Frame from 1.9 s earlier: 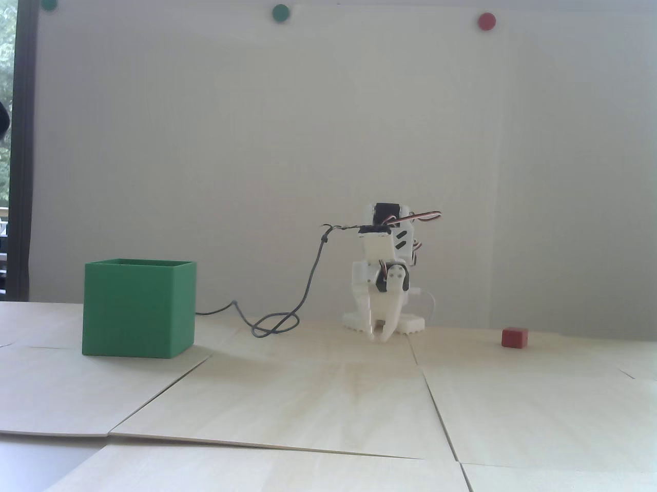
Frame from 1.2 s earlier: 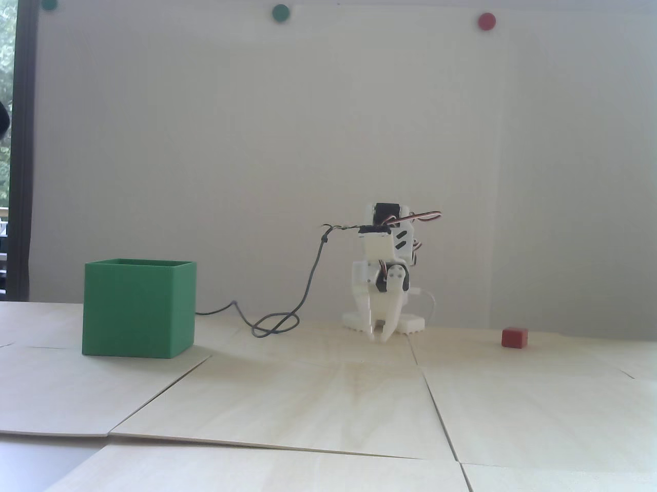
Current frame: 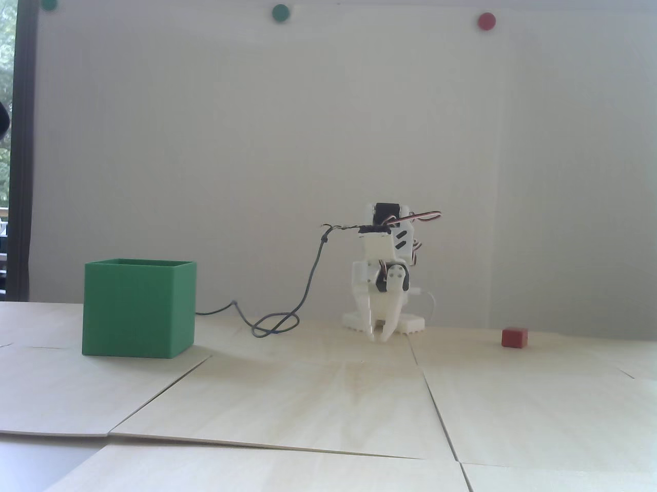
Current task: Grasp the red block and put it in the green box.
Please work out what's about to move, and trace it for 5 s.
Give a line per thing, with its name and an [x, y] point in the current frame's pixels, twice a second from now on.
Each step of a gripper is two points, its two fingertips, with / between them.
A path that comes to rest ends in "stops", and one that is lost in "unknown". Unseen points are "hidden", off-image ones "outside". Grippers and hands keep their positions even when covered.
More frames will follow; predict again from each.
gripper: [377, 334]/[378, 334] [377, 334]/[378, 334] [391, 332]/[391, 332] [450, 266]/[457, 266] [470, 298]/[477, 298] [494, 299]/[502, 299] [509, 304]/[515, 304] [519, 319]/[523, 319] [527, 320]/[532, 320] [544, 318]/[546, 318] [561, 315]/[561, 315]

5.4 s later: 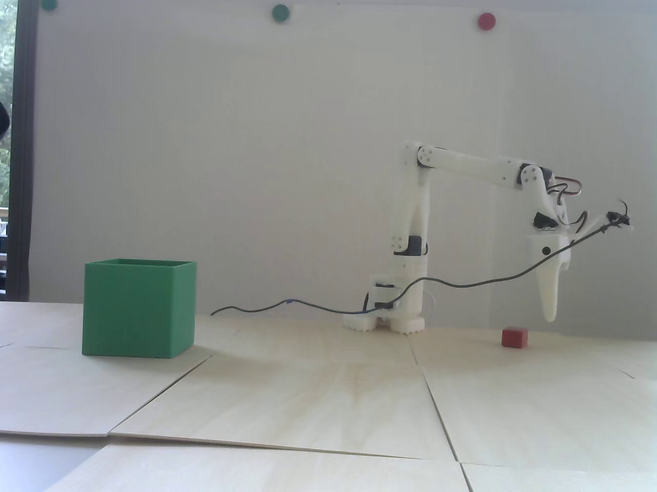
gripper: [561, 315]/[561, 315] [548, 294]/[549, 294] [537, 301]/[539, 302] [516, 303]/[519, 303] [505, 305]/[509, 305] [498, 300]/[502, 301] [507, 300]/[510, 300] [501, 313]/[503, 313] [499, 315]/[502, 315] [501, 315]/[504, 315] [516, 316]/[518, 316]

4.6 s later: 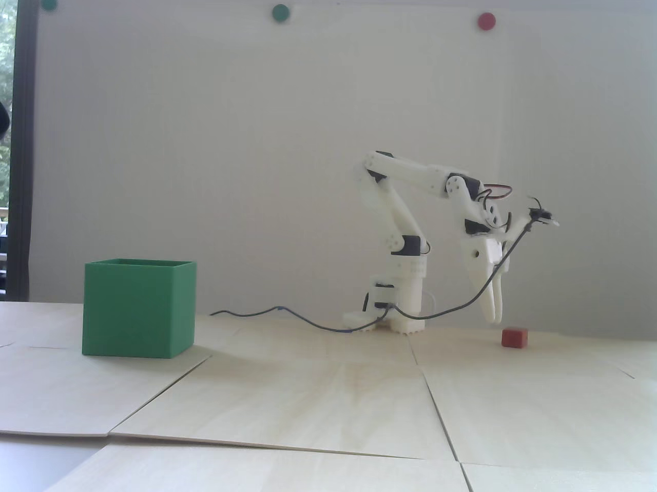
gripper: [504, 314]/[506, 314] [518, 316]/[520, 316] [499, 316]/[503, 317] [517, 315]/[519, 315] [533, 313]/[533, 312] [533, 313]/[533, 312] [512, 317]/[512, 316] [517, 308]/[518, 307] [515, 307]/[515, 307] stops

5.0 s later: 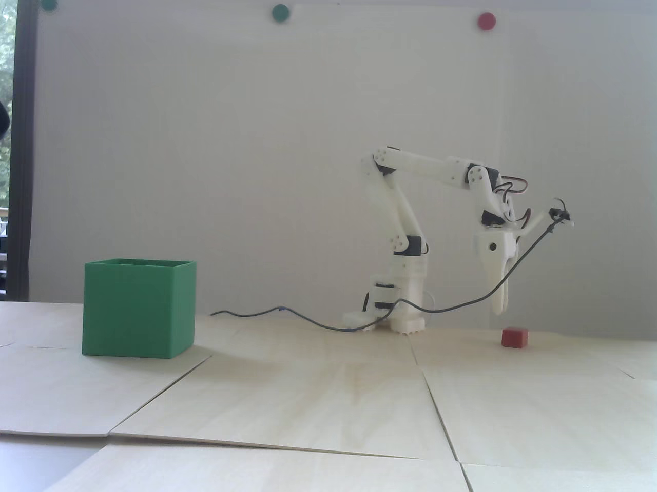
gripper: [510, 309]/[513, 308] [509, 311]/[514, 310] [515, 317]/[520, 316] [516, 320]/[521, 319] [515, 321]/[520, 320] [513, 323]/[518, 322] [512, 330]/[517, 330] [513, 329]/[519, 329] [499, 323]/[507, 322] [502, 321]/[512, 320] [512, 320]/[519, 319]

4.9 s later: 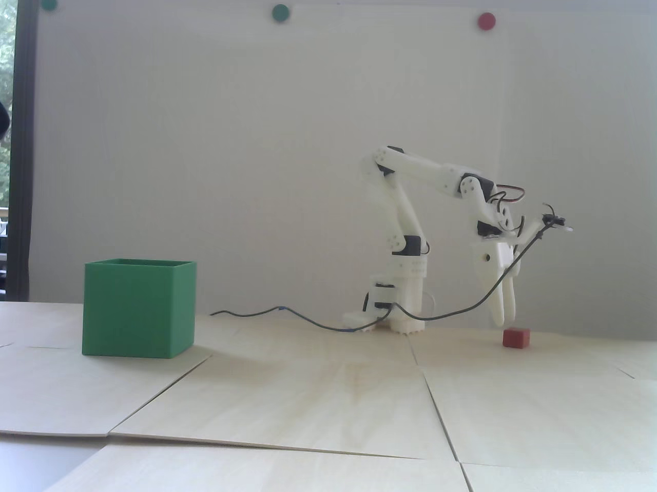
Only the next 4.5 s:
gripper: [512, 320]/[519, 319] [513, 327]/[519, 326] [519, 326]/[523, 324] [511, 327]/[514, 326] [529, 324]/[534, 322] [535, 323]/[543, 320] [532, 324]/[541, 322] [519, 337]/[530, 335] [524, 331]/[535, 329] [523, 329]/[532, 328]

